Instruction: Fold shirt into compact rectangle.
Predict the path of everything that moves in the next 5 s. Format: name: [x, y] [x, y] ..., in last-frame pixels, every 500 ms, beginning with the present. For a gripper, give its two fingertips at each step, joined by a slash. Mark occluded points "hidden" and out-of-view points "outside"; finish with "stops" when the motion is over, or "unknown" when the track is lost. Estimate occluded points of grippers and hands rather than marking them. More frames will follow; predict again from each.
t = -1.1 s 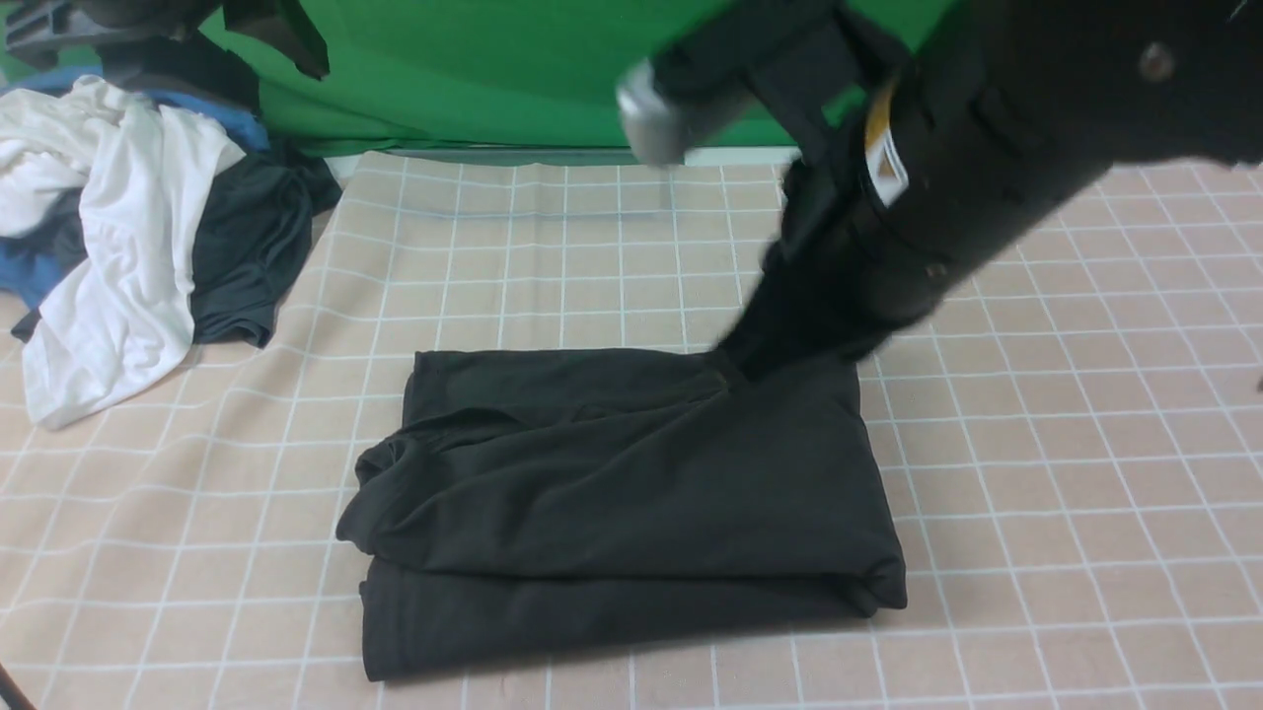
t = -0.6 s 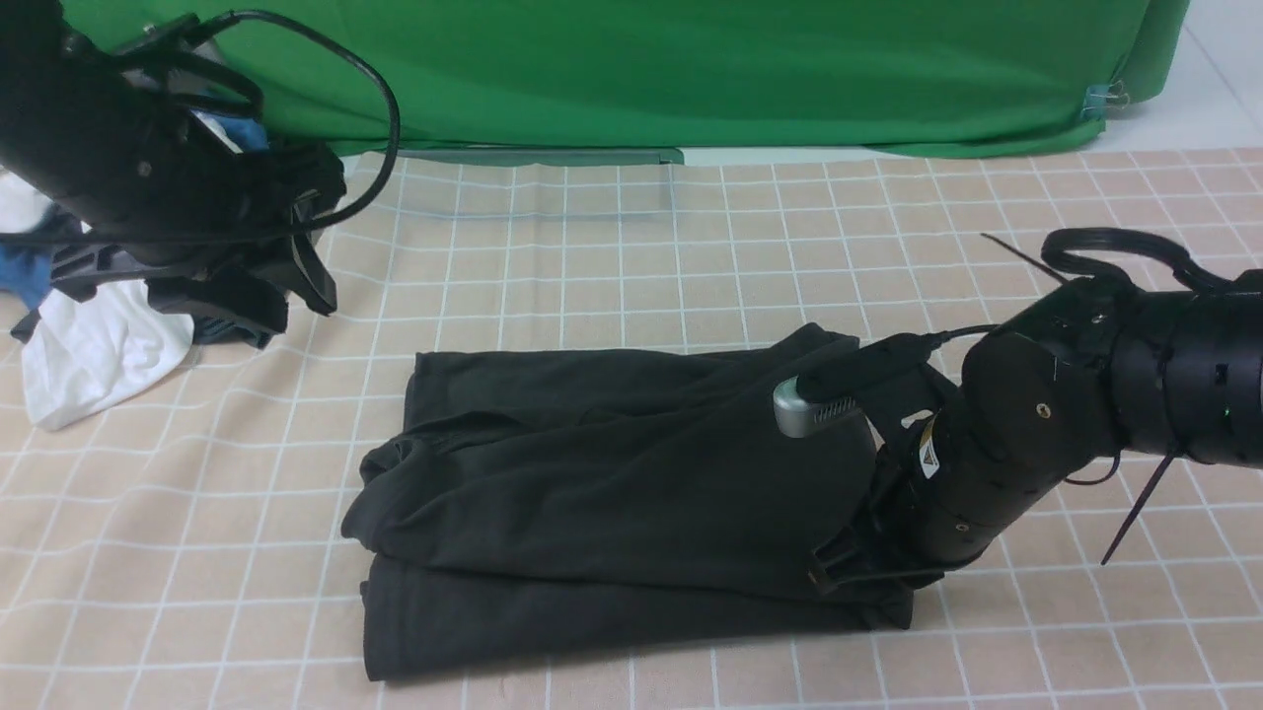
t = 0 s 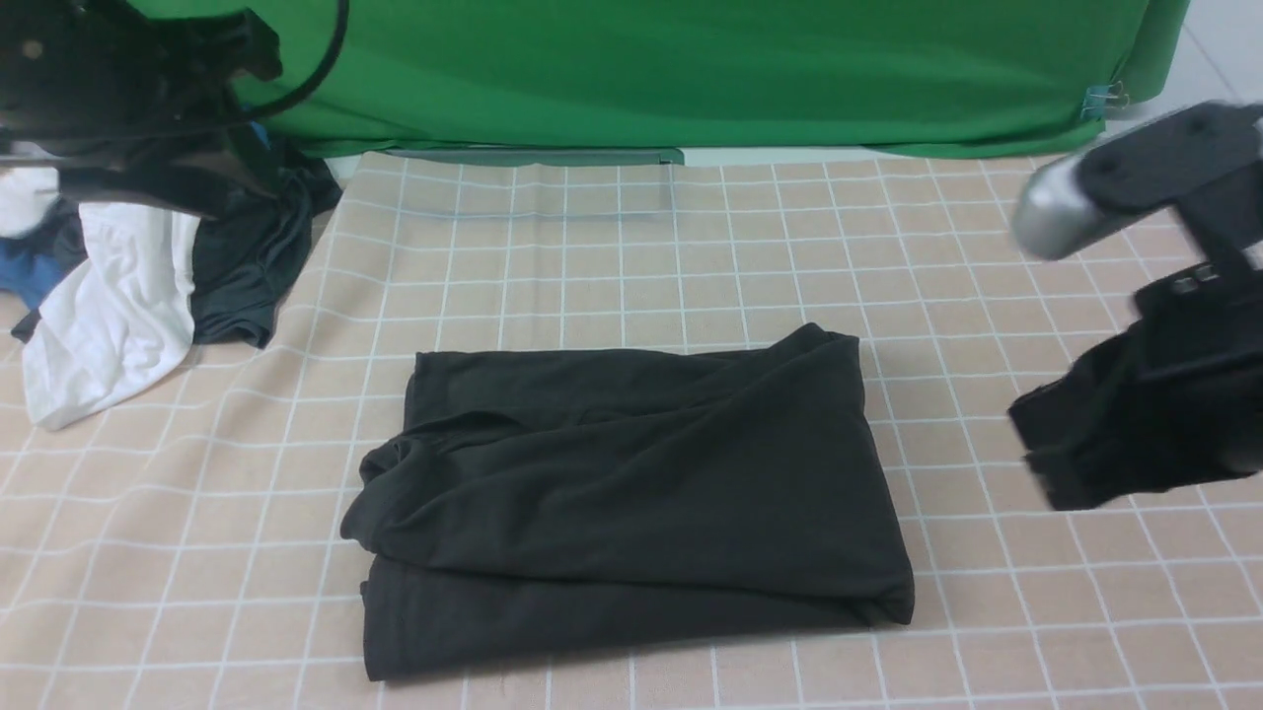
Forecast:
robot's left gripper: [213, 187]/[256, 175] [136, 153]/[184, 145] [137, 122]/[184, 114] [138, 121]/[185, 113] [137, 57]/[183, 48] [107, 99]/[156, 90] outside [118, 604]/[120, 604] [5, 447]/[8, 446] [1, 461]/[4, 461] [61, 596]/[64, 596]
robot's right gripper: [1029, 448]/[1034, 445] [1150, 510]/[1154, 507] [1158, 457]/[1164, 452] [1177, 465]/[1189, 456] outside outside outside outside stops

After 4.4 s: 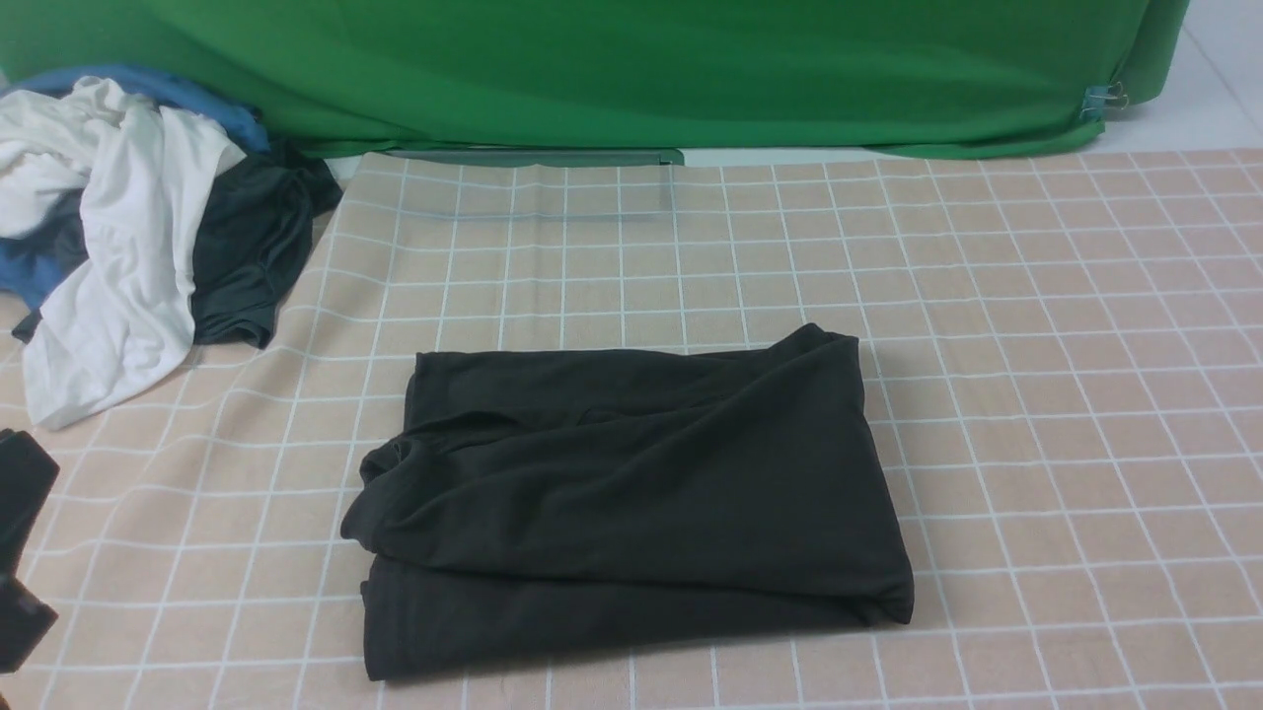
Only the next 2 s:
robot's left gripper: outside/[2, 455] [58, 592]/[61, 591] [71, 617]/[75, 616] stops

